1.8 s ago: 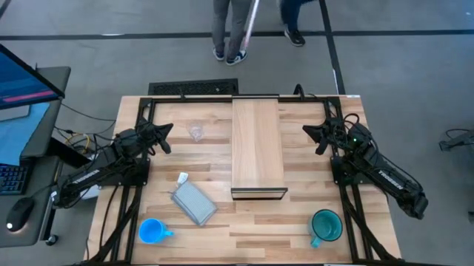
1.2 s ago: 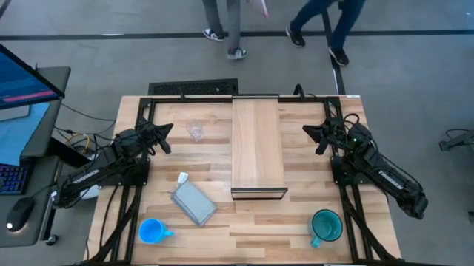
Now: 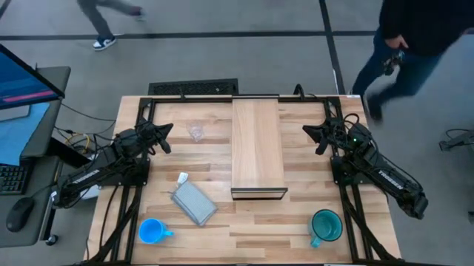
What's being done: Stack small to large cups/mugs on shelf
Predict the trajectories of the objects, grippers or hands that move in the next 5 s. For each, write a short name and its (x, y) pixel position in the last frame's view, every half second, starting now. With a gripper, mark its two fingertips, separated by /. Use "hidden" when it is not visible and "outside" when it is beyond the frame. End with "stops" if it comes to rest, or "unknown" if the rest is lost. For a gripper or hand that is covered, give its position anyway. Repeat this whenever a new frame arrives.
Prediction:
robot's right gripper: (303, 127)/(303, 126) (303, 127)/(303, 126) (303, 127)/(303, 126) (303, 127)/(303, 126) (303, 127)/(303, 126) (303, 127)/(303, 126) (303, 127)/(303, 126) (302, 128)/(303, 126) (301, 131)/(303, 125) (302, 129)/(303, 124) (318, 123)/(318, 114)

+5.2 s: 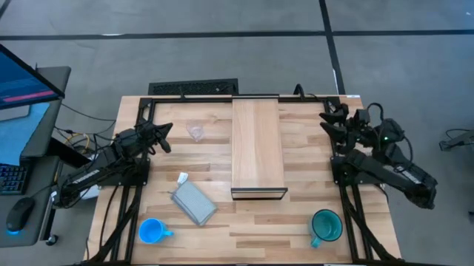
robot's right gripper: (321, 122)/(320, 113) (306, 138)/(304, 130) (308, 155)/(307, 149) (311, 171)/(311, 166) (318, 183)/(319, 179) (316, 189)/(316, 180) (303, 190)/(305, 178) (308, 195)/(307, 181) (314, 211)/(313, 197) (319, 219)/(319, 204) (325, 216)/(325, 202)

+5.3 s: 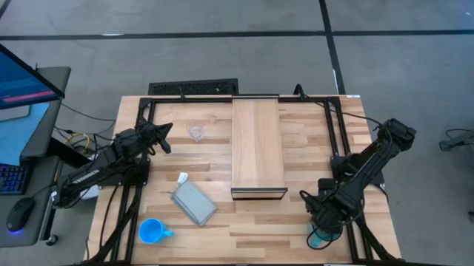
teal mug: (326, 227) (326, 227) (323, 226) (319, 218) (320, 206) (316, 179) (295, 140) (274, 116) (263, 109) stops
robot's right gripper: (323, 216)/(322, 202) (321, 217)/(321, 207) (320, 213)/(320, 212) (317, 208)/(317, 207) (326, 195)/(326, 194) (321, 170)/(322, 169) (302, 132)/(303, 131) (281, 105)/(282, 104) (269, 106)/(270, 105) stops

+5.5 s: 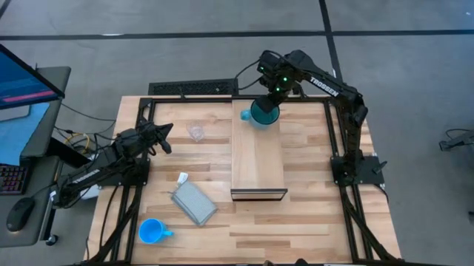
robot's right gripper: (270, 108)/(271, 107) (270, 108)/(271, 107) (271, 107)/(272, 106) (270, 108)/(273, 105) (269, 110)/(274, 104) (271, 106)/(274, 102) (267, 105)/(272, 98) (264, 106)/(268, 100) (264, 107)/(267, 102) (262, 107)/(268, 98) (264, 105)/(269, 96)

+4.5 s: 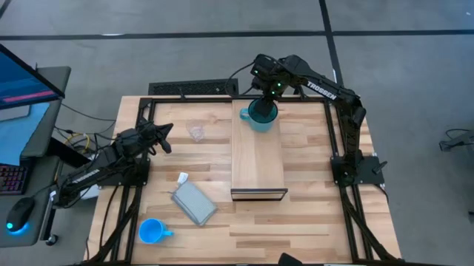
robot's left gripper: (174, 124)/(174, 124) (174, 124)/(174, 124) (174, 124)/(174, 124) (174, 124)/(174, 124) (174, 125)/(174, 125) (174, 124)/(174, 124) (174, 123)/(174, 123) (166, 115)/(167, 117) (164, 121)/(165, 127) (163, 137)/(160, 144) (158, 143)/(155, 150)
robot's right gripper: (262, 107)/(268, 98) (264, 105)/(269, 96) (268, 96)/(273, 87) (279, 99)/(280, 98) (287, 119)/(287, 119) (283, 144)/(283, 144) stops

